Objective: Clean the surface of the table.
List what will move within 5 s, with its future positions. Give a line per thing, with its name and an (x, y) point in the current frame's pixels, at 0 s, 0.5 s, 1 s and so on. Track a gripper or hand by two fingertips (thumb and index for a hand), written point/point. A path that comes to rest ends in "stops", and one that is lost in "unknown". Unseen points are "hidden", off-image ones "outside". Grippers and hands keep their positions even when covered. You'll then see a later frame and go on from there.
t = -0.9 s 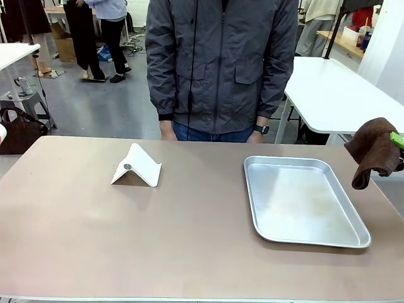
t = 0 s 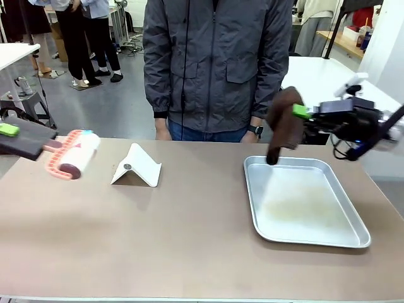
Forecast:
pink lint roller with black handle: (48, 146) (97, 145) (112, 149) (124, 156) (140, 162) (145, 159) (144, 158) (143, 158) stops
brown cloth: (285, 122) (228, 142) (220, 151) (217, 158) (202, 180) (206, 182) (209, 183) (211, 183) (211, 183) (212, 185) (212, 187)
robot's left gripper: (21, 134)/(22, 142) (80, 133)/(77, 140) (92, 138)/(89, 144) (107, 144)/(103, 149) (127, 148)/(122, 151) (137, 144)/(132, 147) (136, 144)/(131, 147) (135, 144)/(130, 147) (133, 144)/(128, 147) (132, 144)/(127, 148) (133, 146)/(122, 154)
robot's right gripper: (285, 112)/(287, 110) (225, 135)/(225, 134) (222, 140)/(222, 139) (216, 148)/(216, 147) (201, 169)/(200, 168) (205, 171)/(204, 170) (211, 171)/(210, 170) (213, 171)/(212, 170) (213, 172)/(212, 171) (213, 173)/(212, 171) (220, 179)/(209, 164)

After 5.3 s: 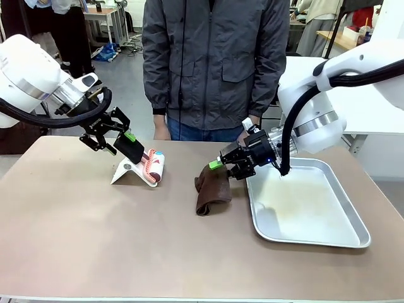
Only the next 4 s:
brown cloth: (213, 188) (222, 189) stops
hand on the right: (239, 146)/(243, 155) (241, 146)/(245, 155) (243, 146)/(247, 155) (244, 146)/(248, 155) (244, 147)/(249, 156) stops
robot's left gripper: (135, 141)/(118, 154) (127, 133)/(106, 149) (115, 131)/(96, 148) (101, 127)/(89, 150) (53, 125)/(54, 159) outside outside outside outside
robot's right gripper: (219, 179)/(210, 167) (233, 179)/(218, 168) (236, 152)/(219, 145) (234, 140)/(229, 124) (267, 154)/(279, 133) (324, 166)/(340, 146) (339, 168)/(356, 147) stops

